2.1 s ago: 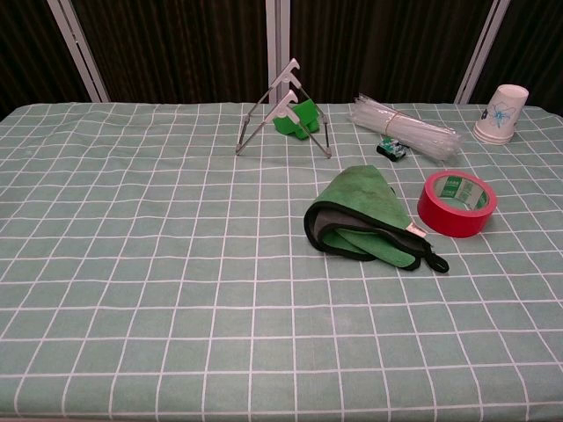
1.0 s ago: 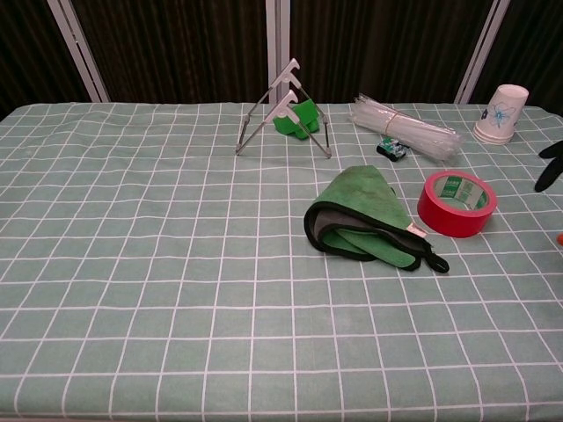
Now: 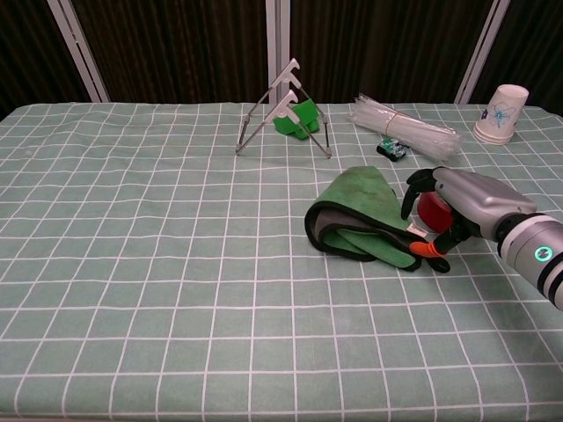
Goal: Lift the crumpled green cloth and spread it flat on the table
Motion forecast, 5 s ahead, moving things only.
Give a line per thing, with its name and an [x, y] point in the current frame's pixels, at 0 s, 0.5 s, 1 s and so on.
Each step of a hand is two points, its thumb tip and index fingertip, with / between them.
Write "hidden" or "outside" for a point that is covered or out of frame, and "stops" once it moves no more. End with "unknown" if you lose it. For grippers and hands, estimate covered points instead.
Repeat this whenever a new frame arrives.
green cloth with black trim: [365, 220] [365, 220] [362, 217] [360, 209] [343, 179] [298, 129] [262, 138] [239, 154] [241, 150] [247, 141] [253, 133]
left robot hand: outside outside outside outside outside [104, 126]/[109, 82] [156, 134]/[152, 113] [192, 146]/[183, 134] [210, 148]/[197, 138] [210, 160]/[197, 146] [207, 173]/[194, 156]
right robot hand: [412, 247]/[404, 217] [407, 247]/[404, 224] [401, 231]/[400, 221] [393, 196]/[391, 184] [359, 114]/[356, 100] [292, 33]/[288, 19] [233, 35]/[233, 17] [203, 48]/[200, 28] [206, 42]/[205, 23] [223, 28]/[222, 11] [243, 18]/[244, 3]

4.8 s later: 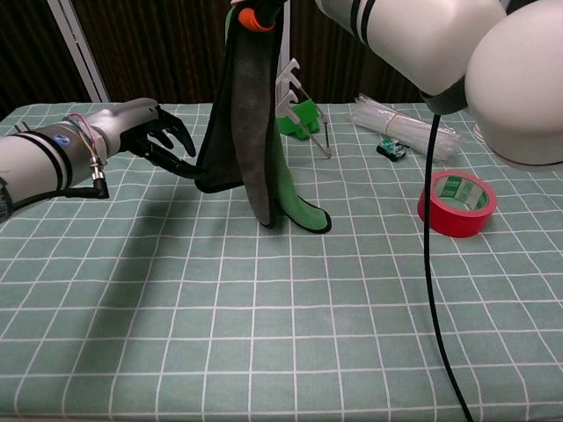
green cloth with black trim: [253, 132] [253, 134] [253, 131] [250, 113] [234, 72] [208, 93] [209, 155] [213, 200] [228, 226] [235, 242] [241, 256]
left robot hand: [203, 173]/[193, 154] [213, 173]/[197, 158] [201, 170]/[194, 156] [168, 129]/[167, 113] [116, 28]/[109, 11] [85, 46]/[81, 28] [86, 125]/[70, 113] [95, 200]/[78, 190] [106, 250]/[121, 225] [120, 269]/[157, 212] [118, 268]/[155, 207]
right robot hand: [241, 14]/[242, 1] [245, 23]/[247, 6] [246, 20]/[248, 4] [273, 6]/[274, 0] outside [267, 26]/[267, 8] [281, 118]/[274, 98] [296, 178]/[287, 158] [308, 251]/[295, 234] [321, 281]/[307, 266] [334, 296]/[312, 268]

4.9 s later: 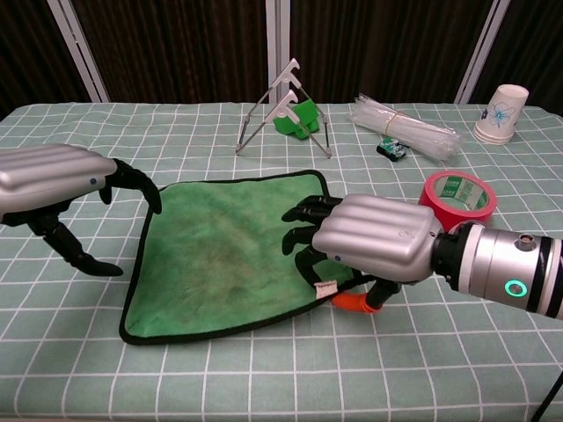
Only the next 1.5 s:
left robot hand: [120, 272]/[157, 211] [110, 252]/[146, 192] [34, 192]/[54, 130] outside
right robot hand: [333, 300]/[318, 285] [339, 283]/[286, 198] [466, 186]/[423, 91] outside

